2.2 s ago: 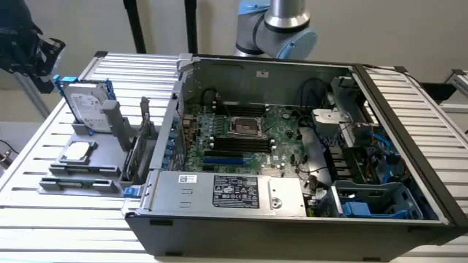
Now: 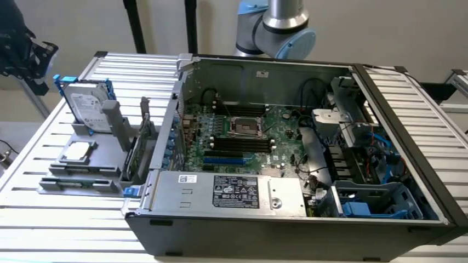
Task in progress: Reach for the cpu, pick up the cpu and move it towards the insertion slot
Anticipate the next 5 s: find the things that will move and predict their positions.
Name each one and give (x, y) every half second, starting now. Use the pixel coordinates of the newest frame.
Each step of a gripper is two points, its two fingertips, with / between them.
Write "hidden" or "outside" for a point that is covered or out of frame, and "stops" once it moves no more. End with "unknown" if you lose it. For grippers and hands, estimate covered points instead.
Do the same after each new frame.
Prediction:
gripper: (43, 94)/(43, 94) (45, 94)/(42, 94) (50, 95)/(37, 94) (58, 97)/(32, 96) (62, 100)/(33, 100) (64, 104)/(36, 103) (66, 108)/(38, 107) (66, 111)/(40, 110) (65, 115)/(39, 113) (67, 118)/(41, 117) (69, 121)/(43, 120)

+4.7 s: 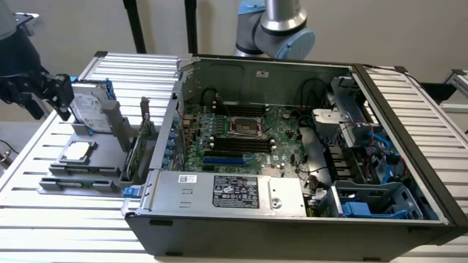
gripper: (67, 119)/(42, 118) (69, 122)/(44, 121) (72, 125)/(47, 124) (74, 128)/(49, 127) (78, 131)/(50, 130) (80, 134)/(52, 133) (81, 136)/(54, 135) (83, 139)/(57, 138) (85, 142)/(59, 141) (87, 145)/(61, 144) (89, 147)/(63, 146)

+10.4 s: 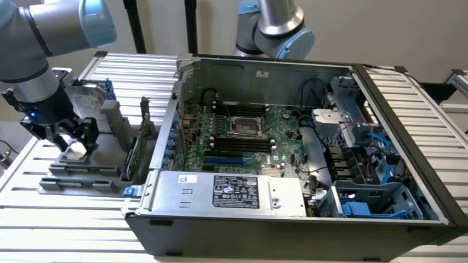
silver square CPU: (77, 151) (77, 151) (77, 151) (77, 151) (77, 151) (77, 151) (75, 148) (72, 143) (69, 137) (65, 129) (62, 122)
gripper: (92, 150)/(66, 149) (92, 150)/(66, 149) (92, 150)/(67, 149) (92, 151)/(67, 150) (90, 151)/(69, 150) (89, 151)/(70, 150) (89, 150)/(69, 149) (86, 145)/(65, 144) (82, 139)/(61, 138) (79, 132)/(57, 131) (75, 125)/(53, 124)

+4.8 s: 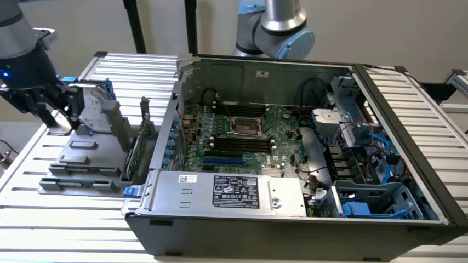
silver square CPU: (62, 125) (62, 117) (61, 110) (71, 105) (81, 101) (91, 96) (101, 92) (113, 90) (125, 89) (137, 88) (150, 87)
gripper: (77, 128)/(54, 127) (74, 120)/(51, 119) (77, 112)/(53, 111) (84, 104)/(60, 103) (95, 99)/(70, 98) (106, 96)/(81, 95) (118, 94)/(93, 93) (130, 92)/(105, 91) (142, 90)/(116, 89) (154, 89)/(129, 88) (166, 89)/(141, 87)

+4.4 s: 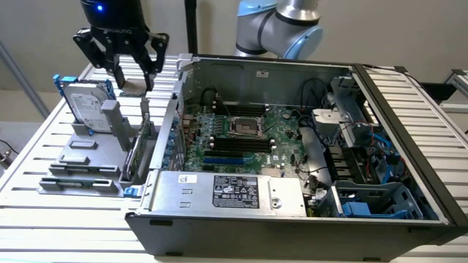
silver square CPU: (135, 88) (147, 87) (160, 87) (173, 87) (186, 87) (199, 87) (211, 88) (224, 88) (236, 88) (242, 85) (244, 81)
gripper: (151, 89)/(126, 88) (164, 89)/(139, 87) (176, 89)/(151, 88) (189, 89)/(164, 87) (201, 89)/(177, 87) (213, 89)/(189, 88) (226, 89)/(202, 88) (238, 89)/(214, 88) (249, 89)/(226, 88) (255, 87)/(233, 86) (256, 83)/(235, 82)

